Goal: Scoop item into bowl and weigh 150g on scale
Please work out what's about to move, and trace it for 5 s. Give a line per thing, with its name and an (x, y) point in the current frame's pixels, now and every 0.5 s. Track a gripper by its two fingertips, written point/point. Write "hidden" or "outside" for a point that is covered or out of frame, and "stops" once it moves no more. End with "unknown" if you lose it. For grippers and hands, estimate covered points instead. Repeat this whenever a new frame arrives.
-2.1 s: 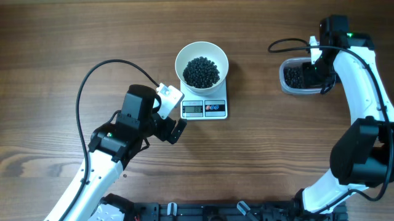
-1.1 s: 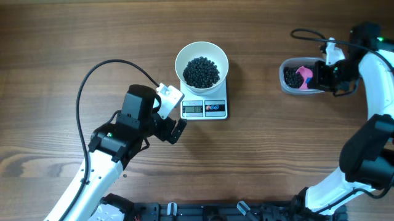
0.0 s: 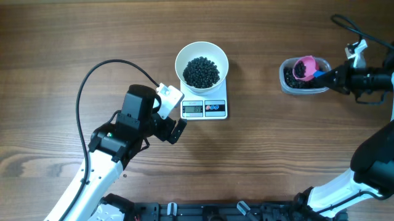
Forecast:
pink scoop with blue handle: (308, 69) (277, 62) (241, 56) (215, 57) (211, 58) hidden (280, 18) (293, 38) (309, 62) (317, 76) (312, 77)
robot's right gripper: (318, 79)/(318, 80) (297, 74)/(297, 74) (254, 63)/(254, 63) (221, 71)/(222, 71) (217, 68)/(217, 67) (217, 63)/(217, 63) (272, 35)/(272, 35) (326, 63)/(327, 63) (322, 78)/(323, 78) (320, 79)/(321, 79) (311, 80)/(312, 80)

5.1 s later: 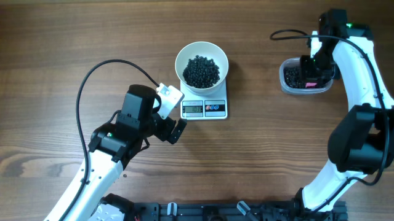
pink scoop with blue handle: (311, 77) (303, 77) (304, 75) (307, 71) (295, 67) (262, 59) (230, 52) (208, 54) (209, 55) (206, 52) (208, 50)
robot's right gripper: (308, 81)/(309, 81) (301, 82)/(302, 82) (305, 78)/(306, 78) (319, 80)/(319, 80) (316, 77)/(317, 77) (287, 67)/(287, 67) (242, 60)/(243, 60) (219, 63)/(220, 63) (219, 61)/(219, 61) (214, 63)/(215, 62) (219, 60)/(219, 60)

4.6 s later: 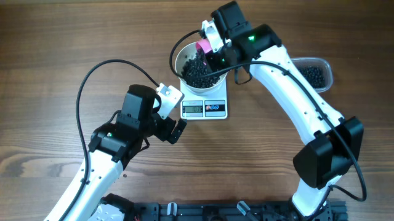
pink scoop with blue handle: (206, 50) (208, 49) (210, 43) (211, 40) (217, 34) (221, 32) (235, 38) (282, 48) (308, 61) (303, 70) (299, 73)
robot's right gripper: (214, 63)/(215, 62) (219, 60)/(219, 60) (221, 53)/(221, 52) (220, 53)/(221, 53) (237, 40)/(237, 39) (227, 51)/(228, 50) (230, 49)/(231, 48) (292, 56)/(292, 56) (315, 70)/(315, 70) (306, 78)/(307, 78) (299, 77)/(299, 77)

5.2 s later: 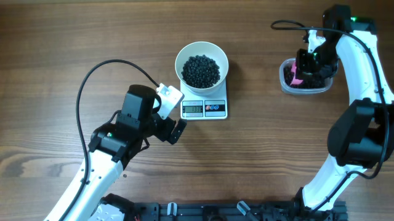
pink scoop with blue handle: (297, 74) (302, 72) (307, 71) (311, 70) (280, 61) (249, 53) (227, 51) (211, 53) (205, 53) (218, 47) (270, 27)
robot's right gripper: (297, 77)/(298, 77) (302, 79)/(302, 79) (313, 79)/(313, 79) (320, 77)/(320, 77) (310, 66)/(311, 67) (269, 60)/(269, 60) (225, 62)/(225, 62) (217, 67)/(218, 67) (218, 65)/(218, 64) (224, 60)/(224, 60) (284, 38)/(284, 38)

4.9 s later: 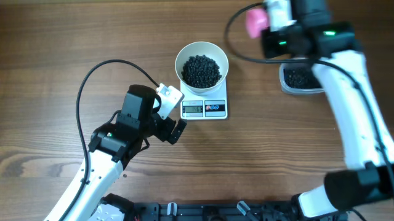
pink scoop with blue handle: (259, 24) (318, 41) (313, 62) (311, 71) (309, 74) (307, 76) (300, 76) (303, 76) (309, 73) (305, 69) (292, 59)
robot's right gripper: (267, 39)/(268, 38) (321, 56)/(321, 56) (317, 74)/(318, 74) (316, 78)/(317, 78) (313, 80)/(314, 80) (310, 84)/(311, 84) (302, 84)/(302, 84) (309, 85)/(310, 85) (314, 82)/(314, 82) (313, 79)/(313, 79) (301, 71)/(301, 71)

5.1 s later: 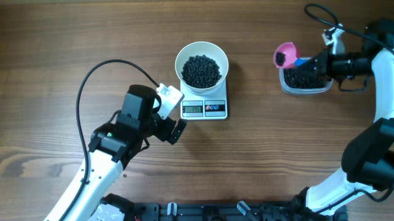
pink scoop with blue handle: (289, 56) (258, 56) (227, 55) (213, 54) (212, 53) (209, 53) (209, 52) stops
robot's right gripper: (298, 69)/(298, 69) (264, 57)/(265, 57) (231, 62)/(232, 62) (225, 67)/(226, 67) (223, 65)/(224, 65) (221, 65)/(221, 65) (221, 64)/(221, 64) stops

